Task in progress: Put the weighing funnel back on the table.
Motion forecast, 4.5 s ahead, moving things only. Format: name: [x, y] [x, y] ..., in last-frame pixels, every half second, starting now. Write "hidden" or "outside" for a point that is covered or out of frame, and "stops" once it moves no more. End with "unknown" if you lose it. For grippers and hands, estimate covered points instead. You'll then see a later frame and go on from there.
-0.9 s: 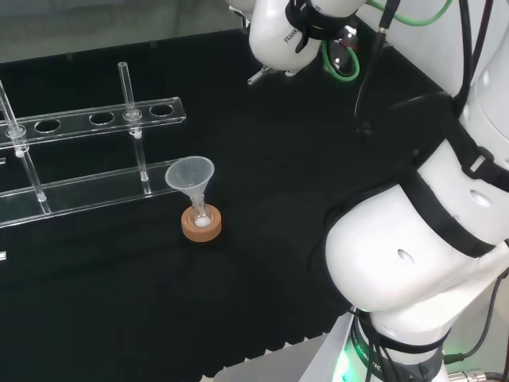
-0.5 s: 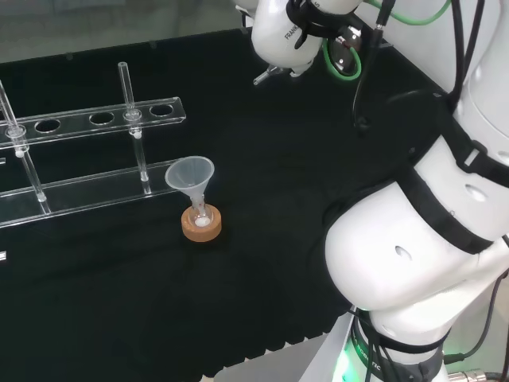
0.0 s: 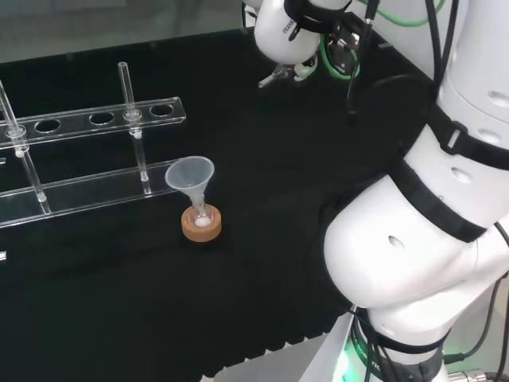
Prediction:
glass weighing funnel: [280, 72] [288, 76] [292, 88] [295, 100] [292, 115] [289, 129] [288, 138] [286, 145] stops
robot's hand: [303, 64] [312, 67] [317, 84] [315, 100] [309, 115] [308, 130] [309, 144] [298, 145] [291, 140] [286, 116]

